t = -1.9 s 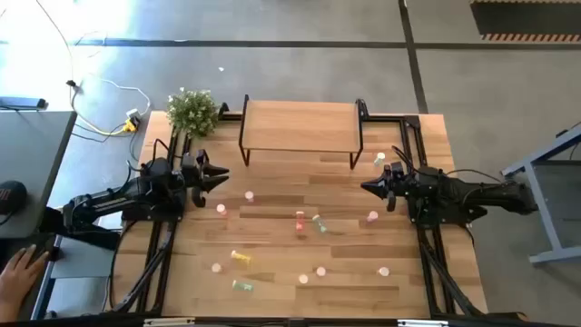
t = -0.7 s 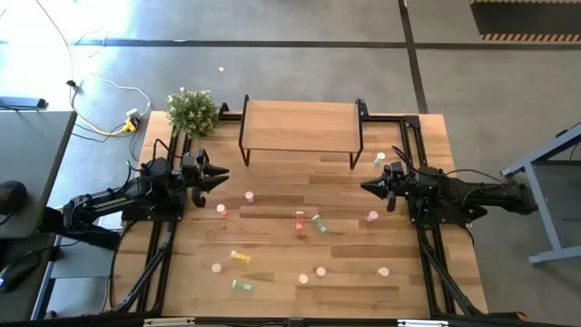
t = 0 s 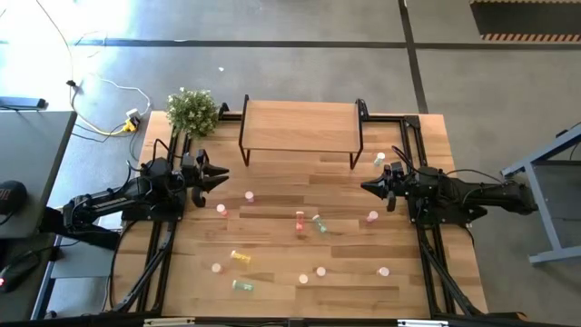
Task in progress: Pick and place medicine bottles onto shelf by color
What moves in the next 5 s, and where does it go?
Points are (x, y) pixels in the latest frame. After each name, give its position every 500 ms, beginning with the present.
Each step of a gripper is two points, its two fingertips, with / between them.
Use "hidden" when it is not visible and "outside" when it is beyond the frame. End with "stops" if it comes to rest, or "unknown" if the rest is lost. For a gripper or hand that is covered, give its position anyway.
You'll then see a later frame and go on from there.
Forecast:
pink bottle with white cap: (250, 197) (250, 197) (250, 197) (250, 197) (250, 197) (250, 197) (250, 197) (250, 197) (250, 197) (250, 197) (258, 180)
robot's left gripper: (230, 172)/(229, 178) (230, 172)/(229, 178) (229, 172)/(229, 177) (230, 168)/(230, 174) (224, 158)/(223, 167) (230, 157)/(231, 169) (241, 177)/(242, 188) (249, 190)/(250, 201) stops

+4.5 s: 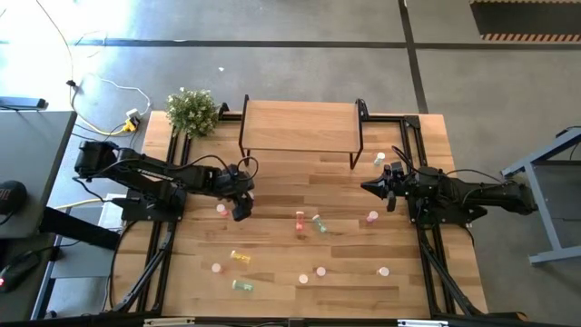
pink bottle with white cap: (250, 197) (258, 180) (266, 164) (267, 130) (261, 94) hidden hidden hidden hidden (260, 112) hidden
robot's left gripper: (250, 191)/(253, 201) (251, 193)/(252, 199) (266, 187)/(267, 193) (266, 116)/(270, 122) (258, 97)/(263, 102) (259, 107)/(264, 111) (258, 108)/(263, 112) (258, 107)/(264, 113) (257, 103)/(266, 110) (261, 86)/(270, 95) (273, 98)/(280, 109)

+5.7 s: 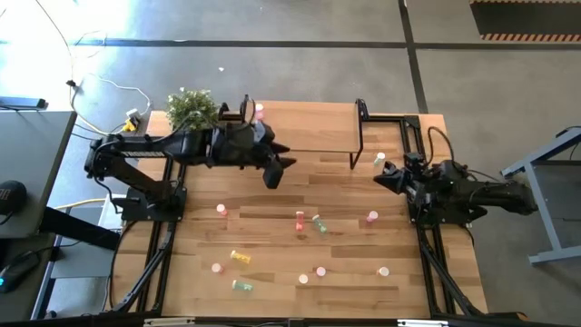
robot's left gripper: (290, 152)/(296, 163) (291, 166)/(297, 177) (278, 170)/(282, 182) (278, 180)/(281, 193) (278, 180)/(281, 193) (278, 180)/(281, 193) (278, 180)/(281, 193) (278, 180)/(281, 193) (278, 180)/(281, 193) (277, 178)/(280, 192) (275, 159)/(279, 172)
robot's right gripper: (373, 179)/(373, 179) (384, 187)/(384, 187) (387, 214)/(387, 214) (395, 249)/(395, 249) (406, 266)/(408, 265) (395, 279)/(404, 273) (384, 277)/(394, 272) (379, 274)/(389, 270) (381, 273)/(387, 271) (379, 276)/(385, 274) (354, 264)/(359, 261)

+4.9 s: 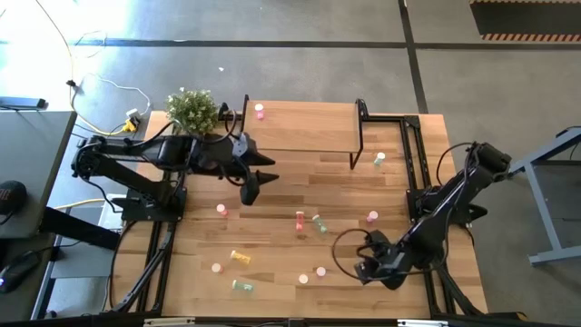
orange bottle with white cap: hidden (337, 208) (332, 159) hidden hidden hidden hidden hidden hidden hidden hidden
robot's left gripper: (276, 163)/(279, 176) (271, 148)/(276, 160) (263, 128)/(269, 139) (259, 120)/(266, 130) (256, 116)/(264, 125) stops
robot's right gripper: (360, 271)/(365, 268) (340, 223)/(345, 220) (341, 144)/(346, 141) (351, 111)/(356, 109) (344, 111)/(348, 107) (345, 120)/(349, 116) (343, 120)/(347, 117) (342, 121)/(346, 117) (340, 121)/(345, 116) (343, 119)/(349, 113) (344, 120)/(350, 115)

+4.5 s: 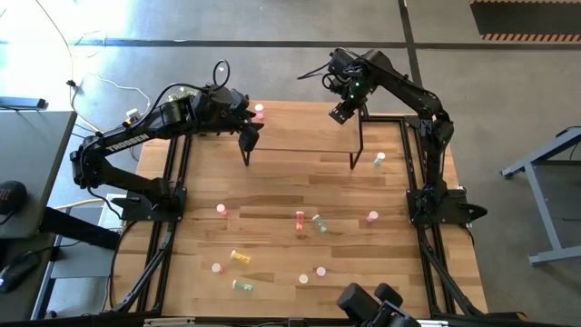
robot's left gripper: (256, 115)/(263, 125) (256, 115)/(263, 125) (256, 115)/(263, 125) (250, 128)/(257, 138) (242, 172)/(247, 183) (233, 212)/(236, 224) (223, 240)/(226, 253) (206, 249)/(209, 263) (207, 253)/(209, 267) (214, 261)/(214, 275) (218, 261)/(218, 275)
robot's right gripper: (343, 119)/(349, 113) (344, 120)/(350, 115) (346, 119)/(352, 114) (339, 128)/(345, 123) (330, 150)/(335, 144) (326, 165)/(332, 159) (325, 173)/(332, 166) (326, 189)/(331, 181) stops

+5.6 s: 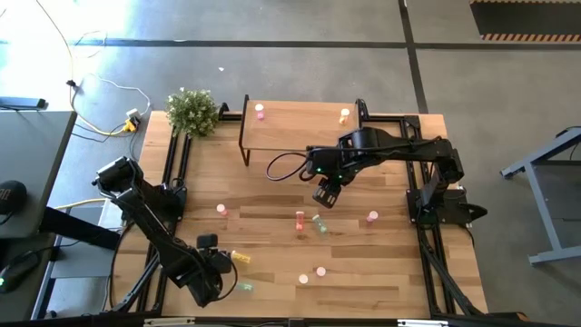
red bottle with white cap: hidden hidden hidden (248, 216) (259, 157) (261, 108) hidden hidden hidden hidden hidden
robot's left gripper: (220, 263)/(220, 273) (219, 265)/(219, 272) (227, 258)/(227, 265) (248, 208)/(249, 215) (256, 150)/(258, 156) (260, 102)/(263, 108) (275, 96)/(279, 101) (282, 109)/(284, 115) stops
robot's right gripper: (326, 189)/(331, 180) (326, 189)/(331, 180) (326, 185)/(331, 177) (334, 156)/(340, 149) (340, 131)/(347, 124) (346, 115)/(354, 109) (347, 111)/(354, 106) stops

